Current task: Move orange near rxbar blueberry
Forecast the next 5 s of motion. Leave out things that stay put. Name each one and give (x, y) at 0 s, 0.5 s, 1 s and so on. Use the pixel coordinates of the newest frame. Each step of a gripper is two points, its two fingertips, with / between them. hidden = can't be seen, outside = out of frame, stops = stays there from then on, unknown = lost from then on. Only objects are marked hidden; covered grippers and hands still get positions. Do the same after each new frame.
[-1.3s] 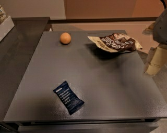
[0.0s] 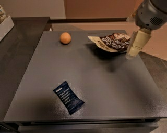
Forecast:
robot gripper: (129, 57)/(128, 20) (117, 49)/(116, 15) (104, 41)/(105, 9) (93, 42)/(95, 13) (84, 44)/(88, 17) (76, 45)/(81, 21) (71, 45)/(77, 23) (67, 47)/(73, 25) (65, 48)/(70, 27) (65, 48)/(70, 28) (65, 44)/(67, 37)

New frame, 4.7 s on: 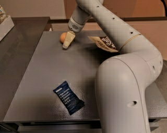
orange: (65, 38) (65, 38) (66, 37) (70, 38) (74, 43) (77, 52) (78, 62) (77, 69) (75, 73) (74, 75) (74, 75)
robot gripper: (65, 48)/(70, 28) (65, 44)/(67, 37) (66, 42)/(68, 36) (70, 44)/(72, 37) (76, 49)/(76, 41) (80, 59)/(79, 50) (81, 70)/(79, 59) (81, 77)/(78, 66) (79, 81)/(76, 70) (78, 83)/(75, 72) (81, 87)/(75, 64)

